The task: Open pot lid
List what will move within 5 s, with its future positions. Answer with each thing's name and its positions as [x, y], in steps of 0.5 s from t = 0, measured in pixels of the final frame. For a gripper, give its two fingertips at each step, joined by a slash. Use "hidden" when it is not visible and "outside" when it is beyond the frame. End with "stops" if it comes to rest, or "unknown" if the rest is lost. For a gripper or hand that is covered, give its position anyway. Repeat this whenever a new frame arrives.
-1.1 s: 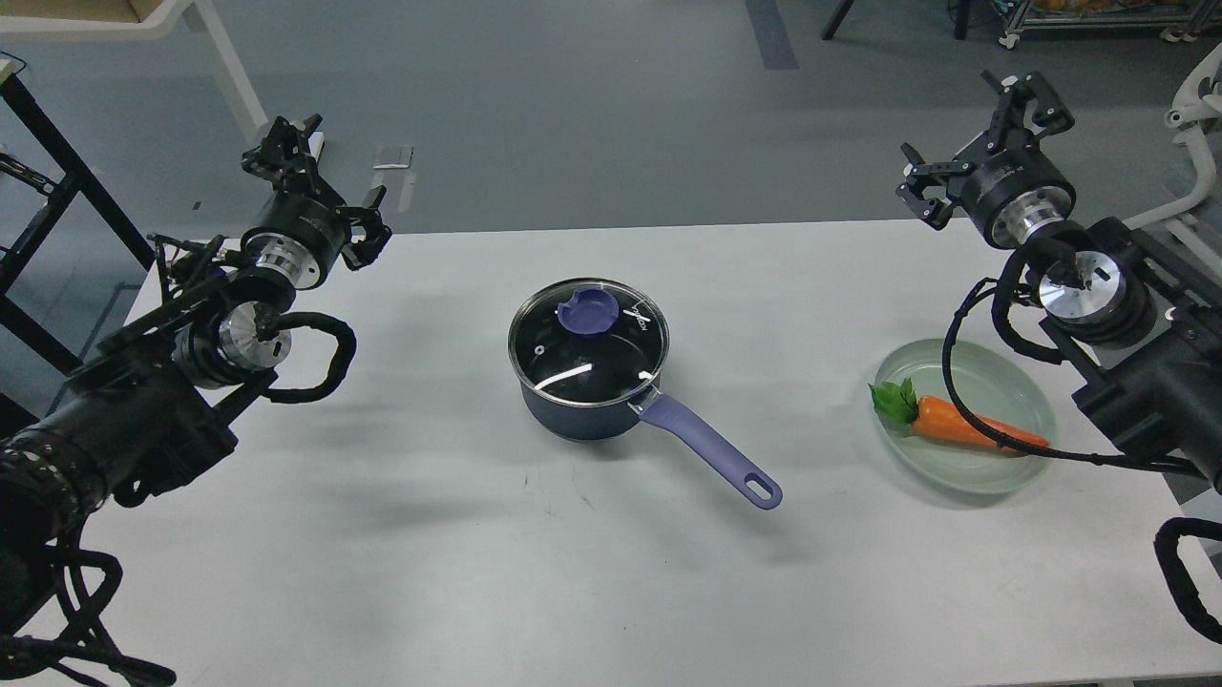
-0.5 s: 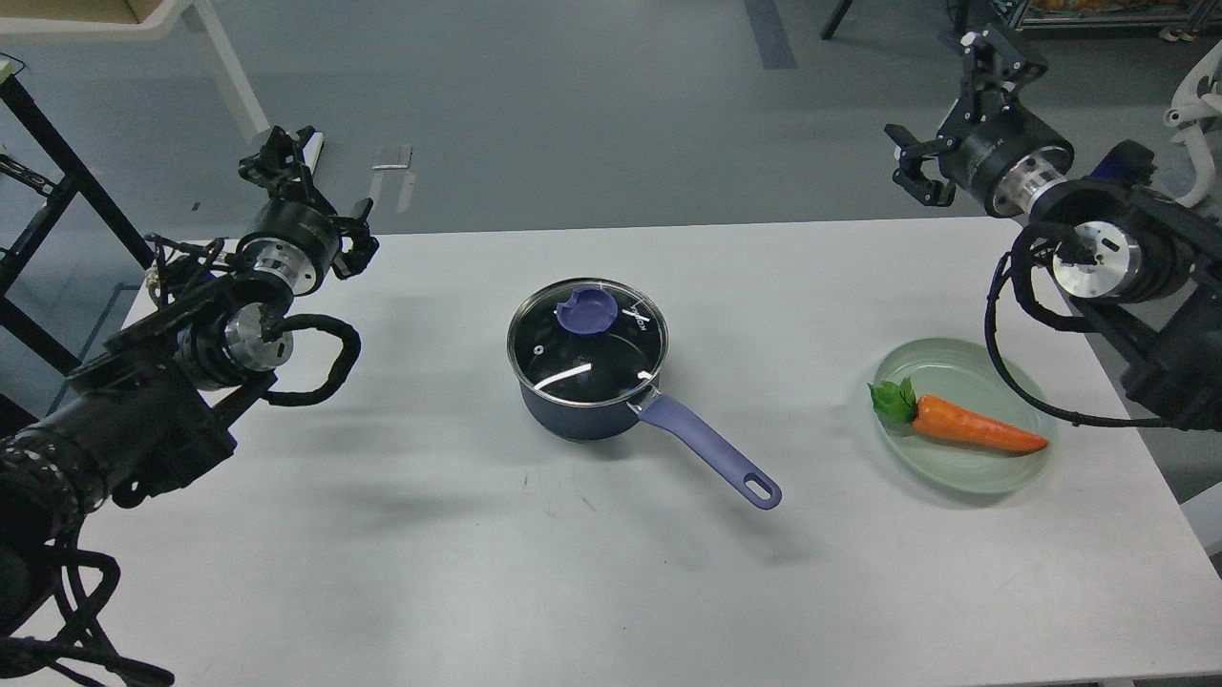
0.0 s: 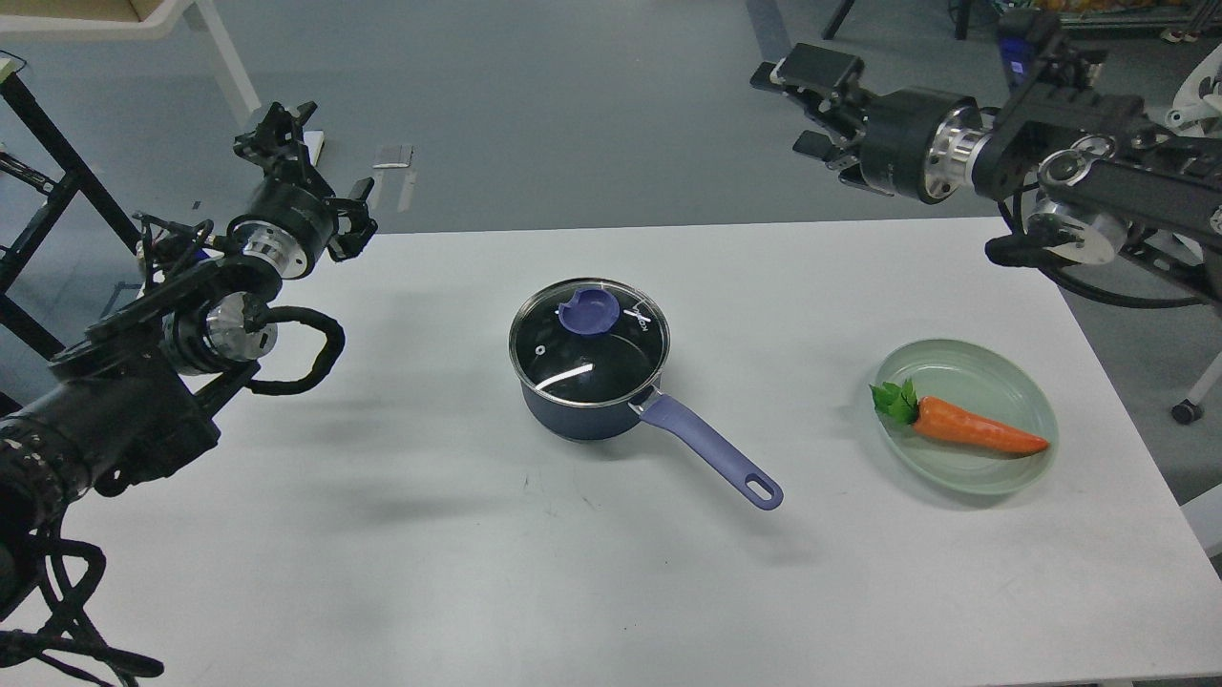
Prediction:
glass lid with purple knob: [588, 342] [588, 342] [588, 342] [588, 341] [586, 340] [584, 340] [580, 344] [581, 345] [522, 288] [385, 312] [254, 389]
robot's left gripper: [306, 108]/[361, 176] [298, 103]/[354, 172] [303, 102]/[356, 173] [305, 99]/[358, 170] [452, 94]/[449, 165] [621, 232]/[566, 211] [617, 335]/[571, 285] [607, 330]/[589, 309] [571, 262]/[550, 245] [311, 324]/[286, 313] [267, 363]/[222, 348]
robot's right gripper: [739, 89]/[784, 143] [673, 366]/[730, 341] [683, 452]/[722, 428] [695, 452]/[712, 441] [691, 450]/[703, 442] [689, 454]/[701, 446] [685, 456]/[697, 448] stops

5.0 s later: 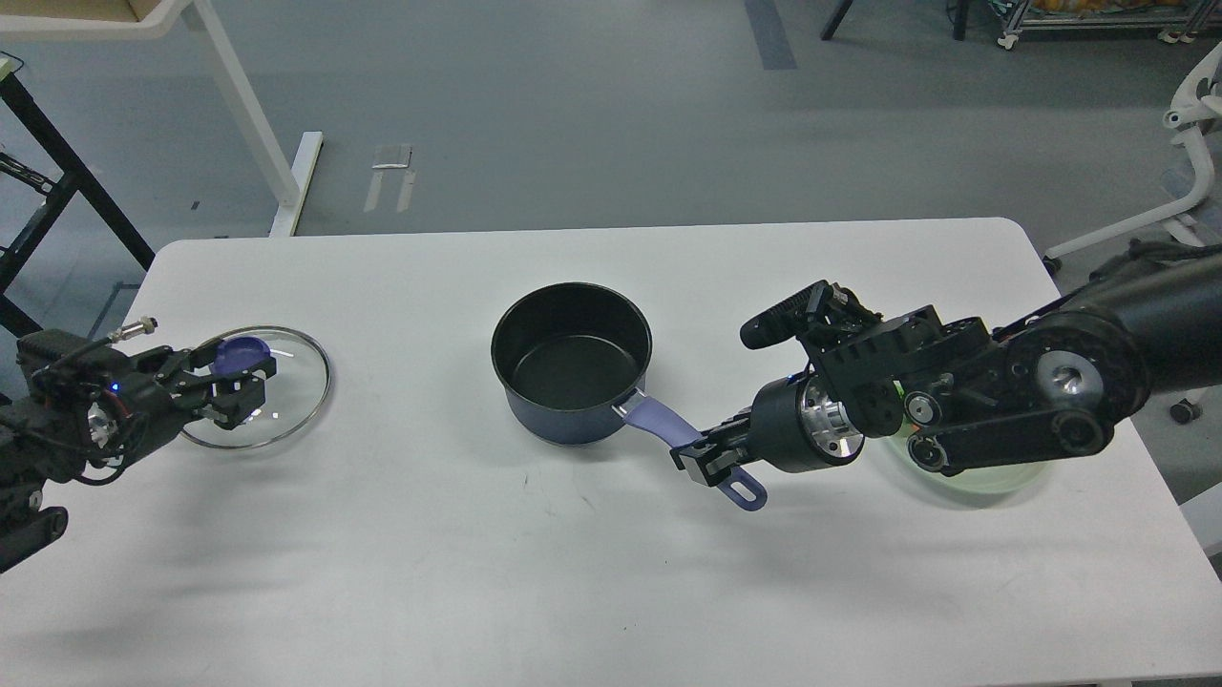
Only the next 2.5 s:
robot's left gripper: [263, 357]/[229, 346] [271, 375]/[205, 354] [180, 227]/[124, 257] [127, 124]/[139, 196] [199, 93]/[249, 165] [216, 105]/[282, 170]
robot's right gripper: [679, 454]/[691, 446] [678, 453]/[696, 441] [647, 447]/[706, 410] [700, 170]/[757, 194] [926, 29]/[915, 113] [977, 50]/[901, 120]

